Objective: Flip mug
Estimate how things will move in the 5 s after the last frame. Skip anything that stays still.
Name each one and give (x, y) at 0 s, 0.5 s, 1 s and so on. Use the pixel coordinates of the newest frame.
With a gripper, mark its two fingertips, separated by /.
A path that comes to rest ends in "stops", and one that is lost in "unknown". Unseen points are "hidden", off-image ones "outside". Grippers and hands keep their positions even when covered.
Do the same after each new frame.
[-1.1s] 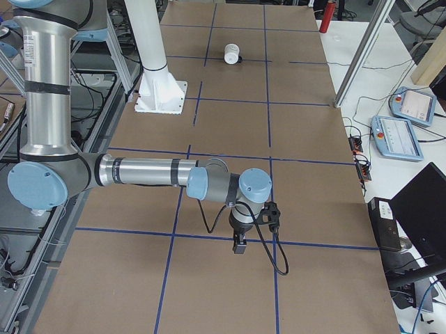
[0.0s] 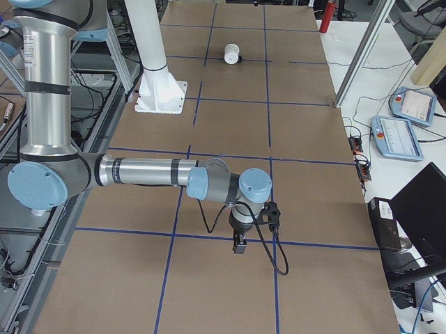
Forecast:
white mug: (232, 54) (232, 54) (232, 54) (232, 54) (232, 54) (237, 59) (242, 64) (248, 70) (255, 79) (251, 84) (245, 87)
right gripper: (256, 6)/(256, 3) (247, 25)/(247, 22) (236, 35)/(236, 32) (234, 41)/(233, 38) (233, 47)/(232, 44) (238, 53)/(237, 50) (244, 59)/(243, 56) (250, 64)/(249, 62) (259, 75)/(258, 73) (256, 82)/(255, 81) (251, 89)/(249, 88)

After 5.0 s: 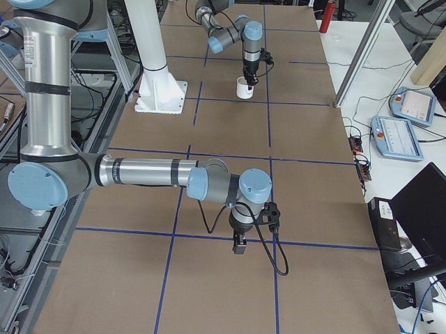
right gripper: (251, 90)/(249, 88) (246, 93)/(244, 91) (246, 94)/(244, 93) (249, 92)/(246, 89) (254, 89)/(247, 82) (258, 67)/(252, 60) (261, 33)/(258, 29) outside outside outside outside

